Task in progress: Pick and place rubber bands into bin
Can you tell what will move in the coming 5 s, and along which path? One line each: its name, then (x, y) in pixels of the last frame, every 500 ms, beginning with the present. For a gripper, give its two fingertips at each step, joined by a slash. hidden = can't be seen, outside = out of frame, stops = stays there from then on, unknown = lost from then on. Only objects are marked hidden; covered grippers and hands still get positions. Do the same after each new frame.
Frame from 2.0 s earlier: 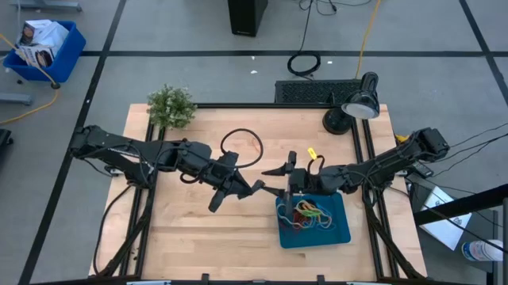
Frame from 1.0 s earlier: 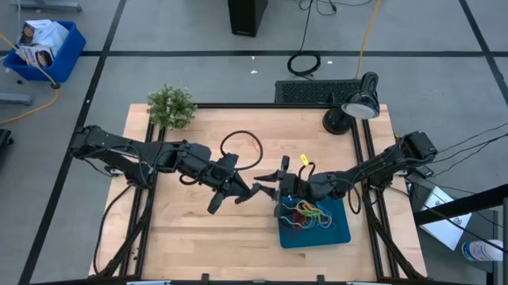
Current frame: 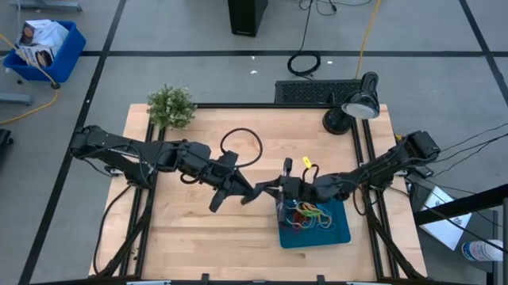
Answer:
black elastic band: (252, 195) (271, 208) (294, 219) (305, 227) (306, 230) stops
robot's left gripper: (254, 191)/(253, 194) (257, 169)/(256, 177) (256, 159)/(256, 167) (263, 156)/(264, 164) (266, 154)/(267, 161) (266, 153)/(267, 160) (263, 152)/(264, 159) (257, 140)/(259, 146) (257, 140)/(258, 146) (257, 146)/(259, 152) (258, 145)/(260, 151)
robot's right gripper: (256, 185)/(256, 185) (272, 190)/(272, 190) (292, 210)/(292, 210) (315, 217)/(315, 217) (316, 218)/(317, 217) (314, 219)/(319, 213) (308, 209)/(311, 202) (302, 197)/(304, 190) (298, 188)/(301, 182) (294, 184)/(296, 178) (290, 179)/(293, 174)

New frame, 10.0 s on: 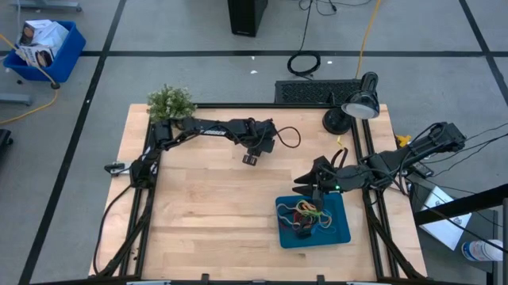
robot's left gripper: (263, 145)/(260, 151) (260, 150)/(258, 156) (262, 150)/(261, 156) (265, 149)/(265, 154) (265, 150)/(265, 151) (264, 147)/(264, 147) (270, 148)/(270, 149) (276, 176)/(276, 176) (273, 181)/(273, 181) stops
robot's right gripper: (292, 189)/(294, 182) (293, 191)/(294, 184) (293, 191)/(294, 184) (292, 191)/(294, 184) (293, 194)/(294, 187) (294, 199)/(295, 192) (292, 200)/(291, 192) (270, 195)/(270, 185) (268, 199)/(268, 189) (269, 200)/(269, 190) (267, 192)/(268, 182)

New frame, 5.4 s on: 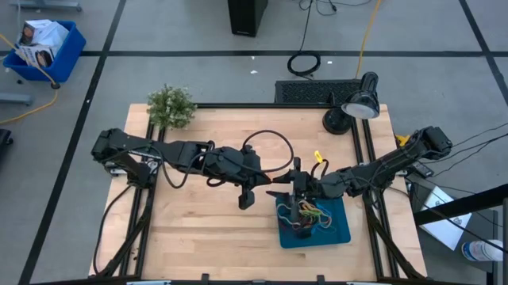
thin orange rubber band: (271, 179) (271, 180) (276, 188) (283, 198) (291, 203) (299, 205) (304, 207) stops
robot's left gripper: (271, 181)/(272, 181) (272, 180)/(272, 181) (271, 176)/(272, 182) (262, 175)/(263, 185) (246, 168)/(247, 178) (241, 164)/(242, 174) (233, 163)/(235, 174) (220, 153)/(219, 164) (189, 143)/(188, 153) (181, 147)/(180, 155) (185, 152)/(183, 161)
robot's right gripper: (266, 191)/(267, 181) (266, 185)/(266, 184) (266, 185)/(266, 185) (271, 185)/(271, 185) (302, 218)/(302, 218) (317, 210)/(317, 210) (316, 212)/(317, 209) (298, 197)/(298, 191) (319, 158)/(319, 152) (315, 155)/(314, 149) (323, 153)/(323, 147)

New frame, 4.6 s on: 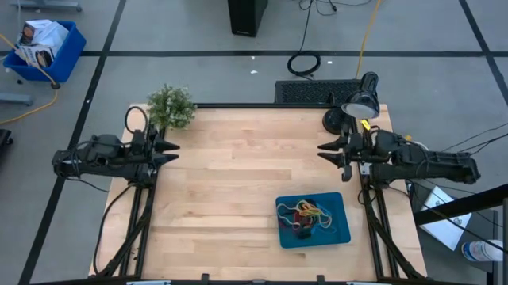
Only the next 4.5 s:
robot's left gripper: (181, 148)/(180, 156) (185, 152)/(183, 161) (194, 157)/(192, 166) (199, 162)/(198, 170) stops

